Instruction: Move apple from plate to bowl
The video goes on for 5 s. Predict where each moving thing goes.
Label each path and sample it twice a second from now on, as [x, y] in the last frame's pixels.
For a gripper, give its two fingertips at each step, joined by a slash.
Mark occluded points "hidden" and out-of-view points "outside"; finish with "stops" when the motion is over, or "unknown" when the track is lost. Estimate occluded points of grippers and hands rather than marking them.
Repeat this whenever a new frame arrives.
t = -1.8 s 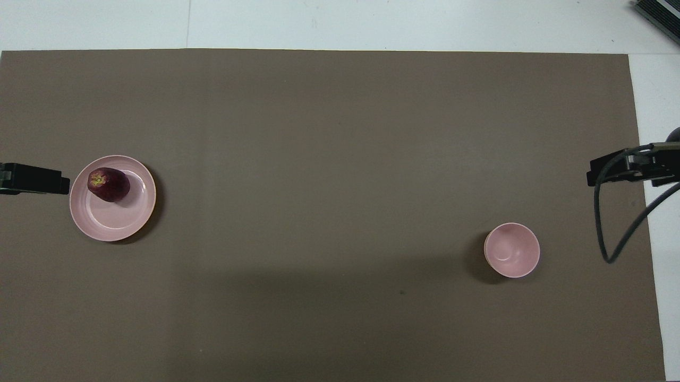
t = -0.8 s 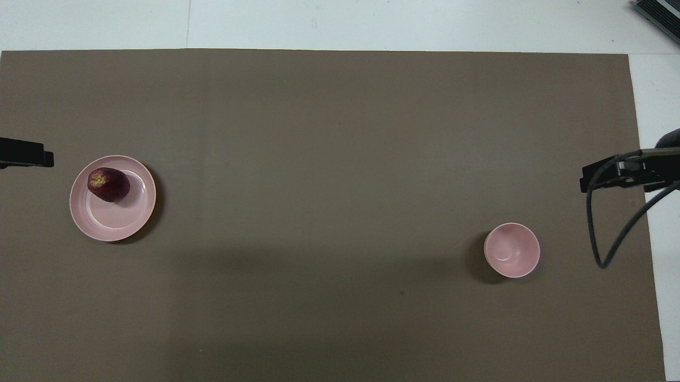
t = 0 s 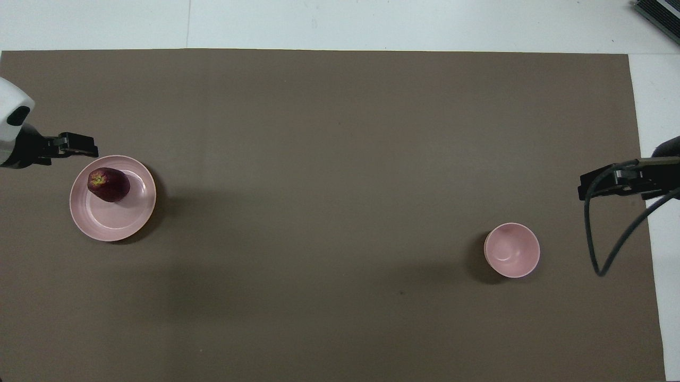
dark red apple: [108, 185] [109, 185] [110, 185] [113, 184] [114, 180] [126, 161] [176, 156] [223, 160] [271, 165] [298, 172] [300, 177]
robot's left gripper: [93, 152]/[48, 159] [128, 177]/[89, 184] [132, 185]/[94, 192] [129, 186]/[101, 191] [125, 181]/[99, 187] [134, 160]/[113, 171] [181, 153]/[168, 169] [210, 151]/[203, 172] [285, 157]/[274, 180] [311, 168]/[298, 189] [311, 175]/[298, 197]
robot's right gripper: [643, 193]/[584, 193] [642, 195]/[583, 195] [611, 195]/[557, 196] [557, 198]/[508, 201] [512, 207]/[466, 205] [476, 221]/[435, 205] [424, 226]/[393, 191] [370, 213]/[354, 165] [320, 207]/[312, 156] [318, 201]/[313, 151] [312, 197]/[311, 145]

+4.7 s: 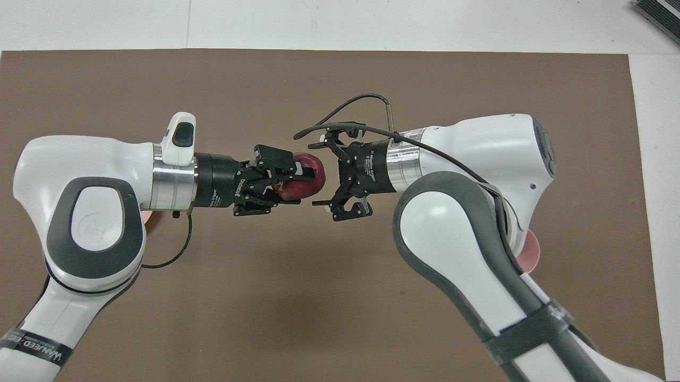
dark red apple: [301, 176] [299, 178] [302, 180] [307, 182] [320, 182] [387, 189] [448, 190] [505, 201] [517, 226] [513, 243] [511, 250]
robot's left gripper: [312, 174]/[299, 195] [310, 175]/[296, 197] [309, 175]/[296, 197] [315, 179]/[301, 199] [301, 173]/[276, 207] [231, 200]/[188, 224] [131, 195]/[76, 202] [66, 172]/outside [65, 174]/outside [63, 179]/outside [51, 176]/outside
robot's right gripper: [316, 201]/[312, 150] [302, 199]/[302, 148] [298, 198]/[297, 155] [304, 200]/[301, 159] [323, 199]/[318, 158] [394, 206]/[378, 168] [457, 198]/[432, 167] [525, 199]/[494, 180] [531, 224]/[502, 209] [524, 248]/[497, 235] [531, 249]/[498, 234]

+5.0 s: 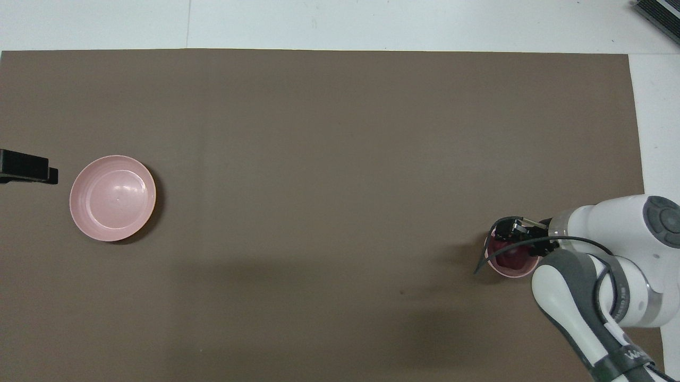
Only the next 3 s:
robot's right gripper: [529, 250]/[497, 236] [571, 220]/[527, 210] [617, 189]/[564, 181] [650, 180]/[590, 173] [641, 174]/[582, 169] stops

